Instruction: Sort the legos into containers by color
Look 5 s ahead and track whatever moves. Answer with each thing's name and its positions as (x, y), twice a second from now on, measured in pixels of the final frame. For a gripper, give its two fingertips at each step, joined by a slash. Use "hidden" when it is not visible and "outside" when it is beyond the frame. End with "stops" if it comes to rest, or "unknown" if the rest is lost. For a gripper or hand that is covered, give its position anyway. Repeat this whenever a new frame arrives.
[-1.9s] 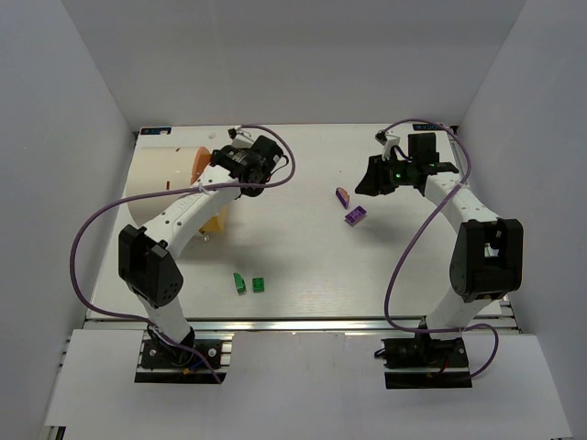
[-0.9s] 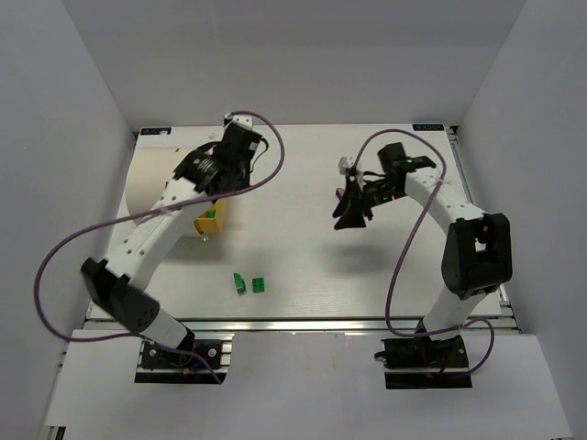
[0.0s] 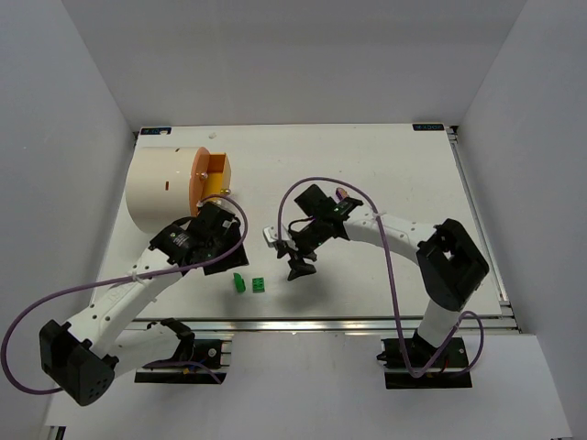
square green lego brick: (259, 285) (259, 285) (259, 285) (267, 270) (230, 184) (213, 185) (208, 193) hidden hidden (214, 206) (214, 206)
robot's left gripper: (227, 267)/(246, 262) (193, 257)/(212, 246) (191, 260)/(210, 249) (190, 262)/(209, 250) (194, 273)/(213, 261) (194, 276)/(212, 264) (194, 277)/(213, 264) (200, 279)/(220, 265) (218, 279)/(234, 269) (227, 283)/(244, 277) (236, 282)/(243, 280)
robot's right gripper: (287, 279)/(278, 259) (264, 291)/(259, 270) (259, 293)/(256, 274) (268, 277)/(267, 267) (230, 191)/(233, 181) (209, 190)/(212, 181) (203, 199)/(207, 190) (203, 205)/(207, 190) (249, 176)/(257, 164) (302, 207)/(314, 197) (307, 201)/(318, 192)

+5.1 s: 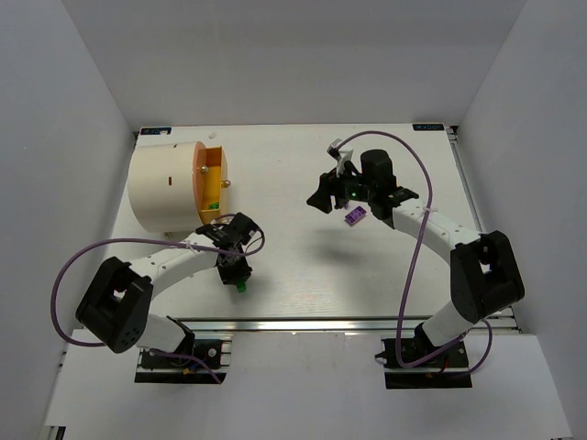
sloped green lego brick: (240, 284) (258, 254) hidden hidden (211, 197) (210, 192) hidden hidden hidden hidden hidden
yellow drawer: (213, 185) (213, 185) (213, 187) (212, 187) (211, 188) (211, 188) (209, 189) (204, 192) (199, 192) stops
robot's left gripper: (236, 282)/(244, 280) (254, 255)/(262, 254) (231, 186)/(240, 185) (202, 179)/(211, 179) (199, 187)/(218, 187) (239, 180)/(239, 180) (224, 196)/(227, 197) (211, 194)/(230, 197) (205, 194)/(225, 197) (217, 196)/(218, 196) (220, 201)/(226, 203)

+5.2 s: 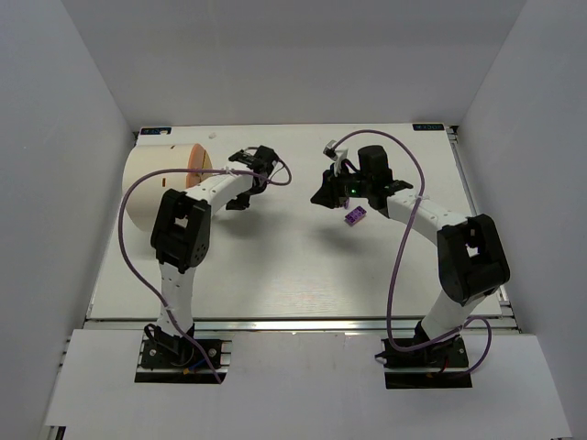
grey-green drawer: hidden hidden (202, 203) (202, 203) (202, 203) (202, 203) (202, 203) (202, 203) (202, 203) (208, 203) (219, 202)
robot's left gripper: (218, 205)/(225, 208) (217, 204)/(224, 206) (249, 190)/(268, 189) (229, 156)/(256, 151) (220, 153)/(248, 146) (225, 153)/(254, 146) (224, 156)/(253, 149) (225, 159)/(254, 153) (225, 163)/(254, 156) (224, 166)/(253, 159) (224, 173)/(253, 167)
robot's right gripper: (311, 200)/(313, 197) (311, 199)/(314, 197) (291, 205)/(296, 200) (247, 210)/(250, 212) (218, 201)/(224, 204) (217, 202)/(223, 205) (211, 211)/(216, 213) (210, 208)/(215, 209) (210, 203)/(213, 204) (216, 205)/(218, 205) (243, 204)/(244, 205)

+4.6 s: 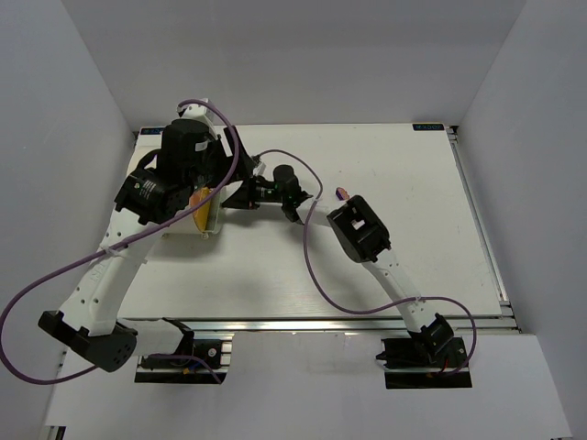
purple and orange lego piece: (342, 197) (342, 197) (342, 197) (342, 197) (342, 197) (328, 195) (289, 189) hidden hidden hidden hidden
grey-green drawer: (210, 203) (222, 202) stops
robot's left gripper: (224, 169)/(253, 163) (225, 175)/(253, 168) (248, 161)/(262, 158) (280, 176)/(291, 172) (274, 181)/(292, 175) (268, 183)/(287, 177) (261, 173)/(279, 169) (250, 161)/(270, 157) (250, 161)/(270, 157) (285, 161)/(285, 161) (322, 199)/(340, 202)
robot's right gripper: (223, 204)/(225, 205) (242, 206)/(247, 207) (266, 198)/(272, 194) (326, 170)/(338, 165) (340, 191)/(357, 184) (342, 198)/(348, 196) (308, 191)/(311, 187) (230, 171)/(233, 168) (219, 180)/(228, 172) (272, 157)/(272, 157) (377, 150)/(391, 151)

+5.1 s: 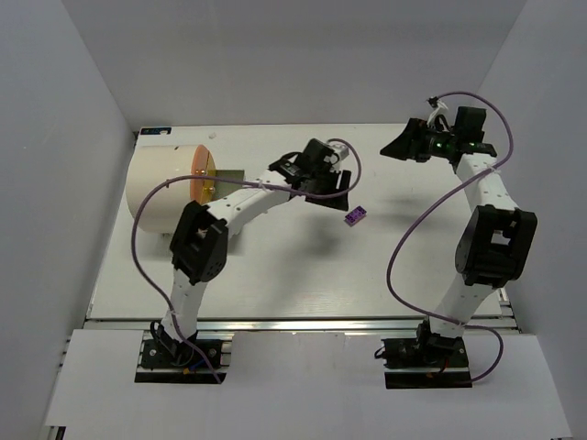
rectangular purple lego brick: (355, 215) hidden hidden hidden hidden hidden hidden (223, 213) stops
robot's left gripper: (328, 204)/(347, 209) (340, 214)/(359, 224) (342, 211)/(360, 220) (350, 211)/(358, 215) (331, 195)/(340, 199) (250, 168)/(261, 169) (223, 181)/(237, 184) (235, 168)/(235, 168) (161, 133)/(161, 132) (108, 172)/(130, 154) (109, 184)/(128, 162)
robot's right gripper: (382, 151)/(395, 153) (406, 153)/(418, 159) (408, 153)/(420, 158) (406, 157)/(419, 162) (391, 173)/(392, 173) (369, 186)/(369, 186) (353, 196)/(353, 196) (331, 195)/(331, 195) (272, 190)/(272, 190) (250, 187)/(250, 187) (237, 187)/(237, 187)

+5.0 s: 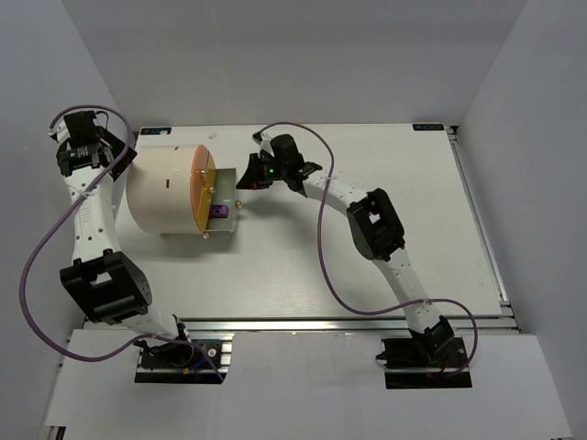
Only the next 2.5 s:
grey-green drawer: (220, 201) (209, 202) stops
robot's left gripper: (110, 183)/(129, 161) (124, 183)/(142, 161) (125, 184)/(144, 161) (99, 182)/(118, 155) (148, 146)/(166, 130) (182, 164)/(196, 158)
robot's right gripper: (237, 187)/(237, 187) (220, 196)/(220, 196) (215, 199)/(215, 199) (232, 195)/(236, 194) (280, 172)/(296, 155) (325, 192)/(345, 174)

